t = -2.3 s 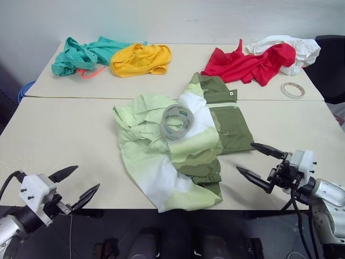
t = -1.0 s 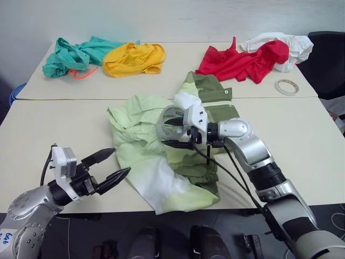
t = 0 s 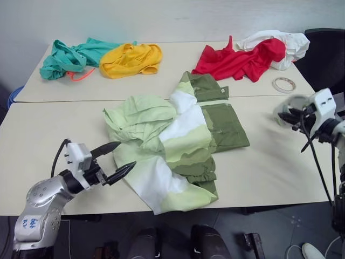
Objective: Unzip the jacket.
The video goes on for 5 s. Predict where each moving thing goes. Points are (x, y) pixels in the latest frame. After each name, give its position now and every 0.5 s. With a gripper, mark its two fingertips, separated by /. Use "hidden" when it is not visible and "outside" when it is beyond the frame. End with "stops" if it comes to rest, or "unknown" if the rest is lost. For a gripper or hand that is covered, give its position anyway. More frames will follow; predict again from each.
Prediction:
clear packing tape roll: (291, 111) (288, 122) (291, 122) (291, 123) (292, 123) (293, 124) (298, 126) stops
green and white jacket: (172, 144) (173, 144) (173, 144) (175, 154) (179, 163) (184, 167) (189, 167) (193, 167) (185, 160) (171, 156) (166, 156)
left gripper: (121, 142)/(136, 161) (105, 145)/(117, 167) (121, 148)/(127, 173) (123, 172)/(124, 185) (113, 191)/(114, 200) (82, 193)/(89, 211) (140, 176)/(140, 200) (175, 158)/(174, 175) (140, 116)/(143, 123) (105, 110)/(109, 115) (102, 113)/(107, 129)
right gripper: (288, 110)/(278, 114) (274, 116)/(265, 137) (235, 126)/(230, 149) (236, 149)/(234, 160) (248, 163)/(246, 174) (258, 161)/(254, 187) (252, 149)/(246, 176) (250, 145)/(242, 173) (253, 149)/(243, 176) (246, 151)/(237, 178) (238, 149)/(230, 176)

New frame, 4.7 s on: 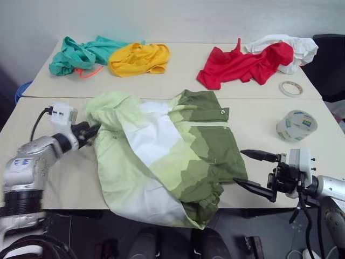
green and white jacket: (165, 156) (167, 156) (163, 152) (159, 145) (159, 147) stops
left gripper: (97, 121)/(101, 125) (105, 108)/(111, 131) (113, 90)/(118, 108) (109, 65)/(113, 69) (112, 94)/(114, 99) (86, 111)/(93, 137) (109, 151)/(112, 178) (108, 165)/(109, 180) (107, 174)/(107, 181) (101, 158)/(103, 184) (123, 161)/(122, 177)
right gripper: (240, 152)/(233, 179) (237, 147)/(229, 174) (236, 145)/(227, 171) (236, 144)/(226, 169) (225, 149)/(217, 175) (231, 146)/(226, 172) (221, 151)/(222, 165) (229, 163)/(229, 173) (231, 160)/(232, 174) (220, 149)/(219, 174) (211, 155)/(210, 168)

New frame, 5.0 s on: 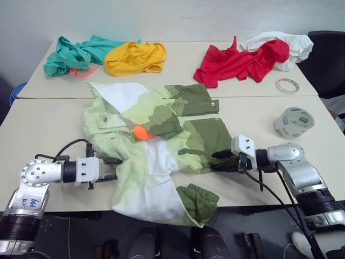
clear packing tape roll: (294, 122) (294, 122) (292, 122) (292, 122) (292, 122) (291, 121) (290, 121) stops
green and white jacket: (160, 148) (167, 161) (168, 162) (169, 162) (169, 161) stops
orange plush carrot zipper charm: (146, 132) (154, 153) (154, 155) (154, 153) (153, 150) (152, 153) (153, 156) (153, 159) (165, 161) (213, 150) (285, 134)
left gripper: (123, 161)/(122, 177) (109, 185)/(109, 189) (107, 179)/(110, 189) (110, 167)/(117, 182) (113, 154)/(123, 175) (114, 149)/(124, 170) (115, 146)/(123, 167) (116, 143)/(122, 165) (115, 143)/(121, 164) (115, 143)/(122, 164) (112, 139)/(120, 159)
right gripper: (211, 155)/(210, 168) (233, 197)/(231, 202) (217, 185)/(216, 189) (196, 163)/(195, 168) (175, 142)/(174, 147) (165, 136)/(165, 147) (156, 140)/(157, 158) (147, 144)/(148, 169) (161, 153)/(160, 166) (213, 143)/(210, 151) (284, 127)/(280, 133)

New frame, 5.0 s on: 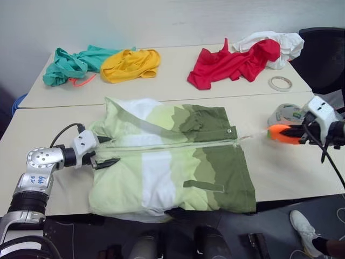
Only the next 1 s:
clear packing tape roll: (287, 119) (285, 118) (282, 111)
orange plush carrot zipper charm: (285, 134) (282, 133) (296, 114)
right gripper: (284, 127)/(280, 133) (281, 126)/(277, 132) (296, 108)/(293, 114)

